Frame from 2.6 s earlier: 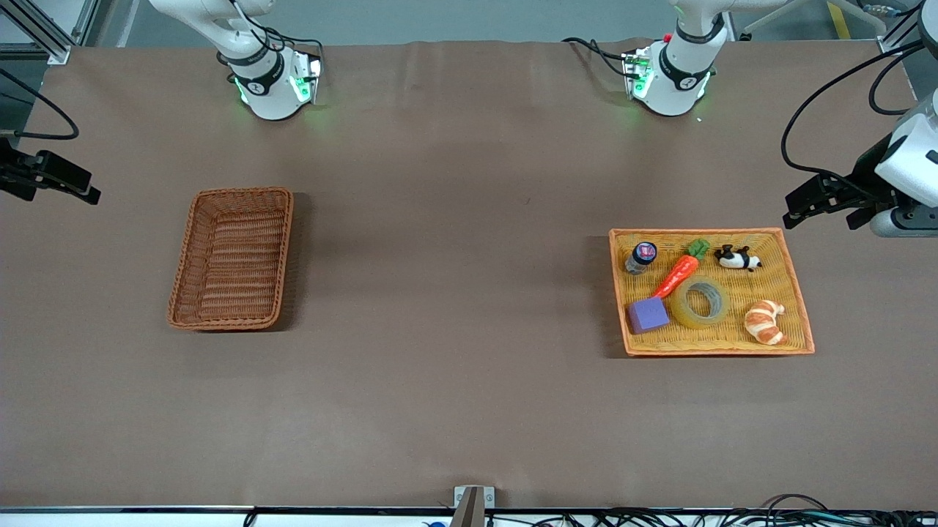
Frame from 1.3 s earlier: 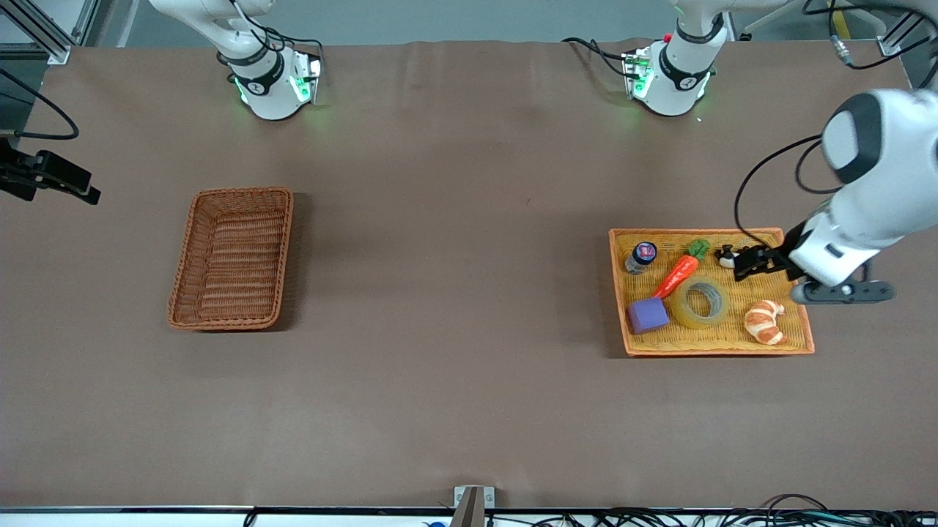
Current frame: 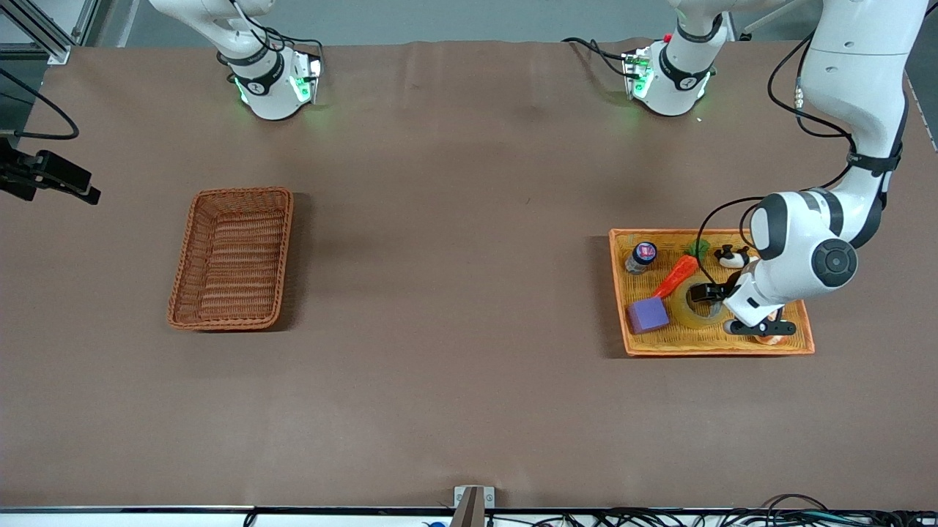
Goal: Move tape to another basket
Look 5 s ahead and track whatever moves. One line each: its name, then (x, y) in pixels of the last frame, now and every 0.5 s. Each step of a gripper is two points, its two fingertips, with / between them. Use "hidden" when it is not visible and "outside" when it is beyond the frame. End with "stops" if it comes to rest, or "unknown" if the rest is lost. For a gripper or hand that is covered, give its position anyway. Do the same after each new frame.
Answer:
yellow tape roll: (699, 303) (701, 305) (703, 311) (650, 296) (521, 273) (442, 262) (413, 267) stops
robot's left gripper: (696, 298)/(734, 299) (708, 302)/(721, 302) (735, 317)/(745, 317) (669, 298)/(679, 299) (530, 274)/(539, 276) (451, 258)/(460, 260) (426, 266)/(434, 269) (414, 271)/(443, 283) (464, 271)/(508, 282) (571, 279)/(625, 285) (649, 239)/(707, 243)
robot's right gripper: (36, 195)/(95, 199) (36, 195)/(95, 198) (36, 195)/(96, 198) (37, 194)/(96, 197) (37, 193)/(96, 197) (37, 193)/(96, 197) (36, 193)/(96, 197) (36, 194)/(96, 198) (108, 226)/(165, 225) (222, 260)/(272, 256) (312, 275)/(356, 274)

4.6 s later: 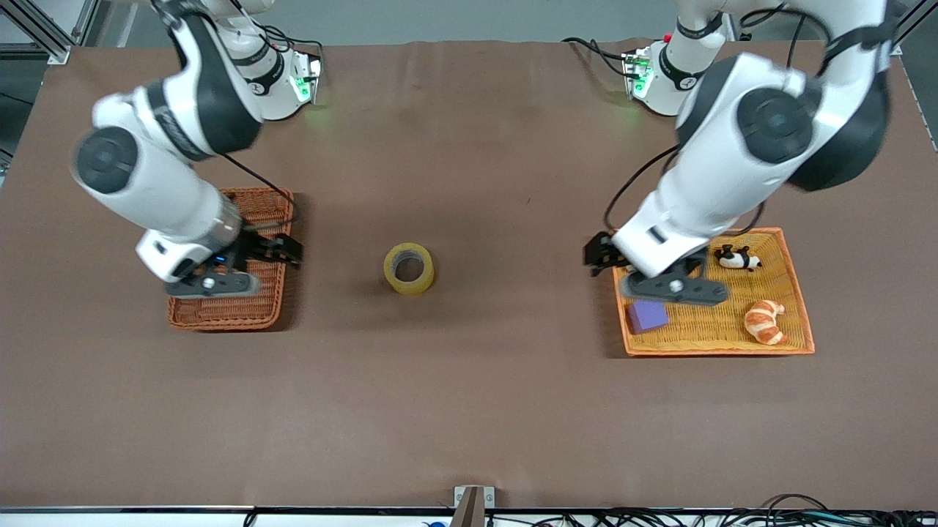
yellow tape roll: (409, 268) (409, 268) (409, 268) (408, 270) (406, 272) (397, 280) (348, 286) (275, 276) (262, 271) (249, 267) (240, 263)
robot's left gripper: (594, 272)/(649, 278) (665, 228)/(724, 230) (732, 211)/(789, 211) (729, 203)/(785, 204) (728, 213)/(783, 213) (739, 218)/(794, 218) (746, 219)/(801, 218) (746, 221)/(802, 220) stops
robot's right gripper: (246, 267)/(294, 264) (330, 272)/(373, 271) (355, 282)/(395, 282) (367, 280)/(406, 278) (363, 284)/(400, 281) (377, 285)/(388, 285) (330, 290)/(340, 291) (209, 285)/(221, 284) (190, 285)/(201, 283) (213, 270)/(222, 268) (196, 277)/(229, 270)

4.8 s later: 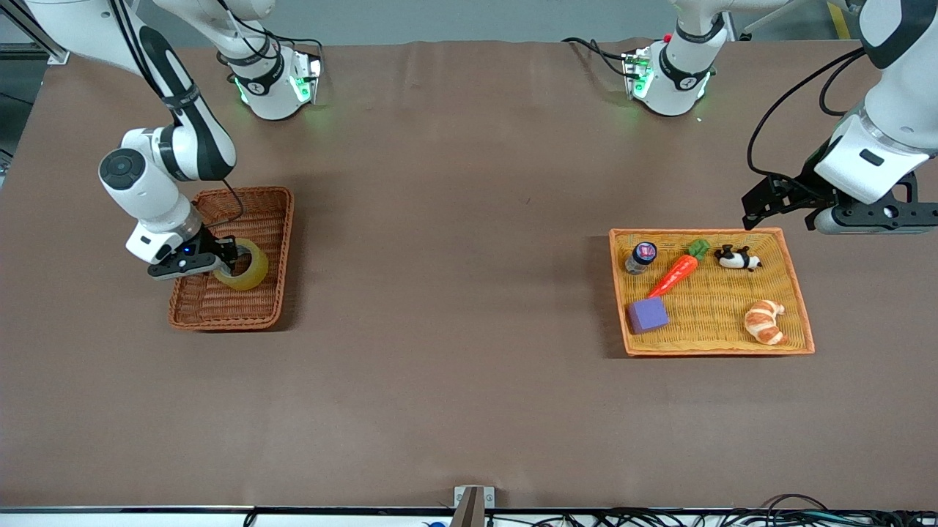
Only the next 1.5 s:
robot's right gripper: (206, 272)/(229, 267) (166, 274)/(212, 271) (107, 238)/(163, 241) (60, 184)/(120, 188)

